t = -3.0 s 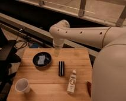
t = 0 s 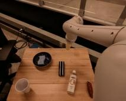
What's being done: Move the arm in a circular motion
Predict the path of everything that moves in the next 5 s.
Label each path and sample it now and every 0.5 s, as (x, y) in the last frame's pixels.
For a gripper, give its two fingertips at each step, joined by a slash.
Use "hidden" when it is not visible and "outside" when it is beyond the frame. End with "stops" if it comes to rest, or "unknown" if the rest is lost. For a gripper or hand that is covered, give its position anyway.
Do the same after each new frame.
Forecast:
robot's right gripper: (68, 50)/(73, 41) (64, 51)/(68, 41) (62, 51)/(66, 41) (59, 47)/(65, 37) (53, 48)/(58, 39) (53, 53)/(58, 43) (54, 57)/(59, 47) (57, 57)/(63, 46) (61, 55)/(67, 44) (61, 54)/(65, 43) (61, 54)/(64, 42)

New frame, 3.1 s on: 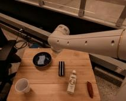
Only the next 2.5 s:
robot's right gripper: (55, 58)/(61, 47) (58, 56)/(63, 45) (62, 55)/(67, 44) (60, 54)/(65, 43) (60, 54)/(64, 42) (60, 53)/(63, 40)

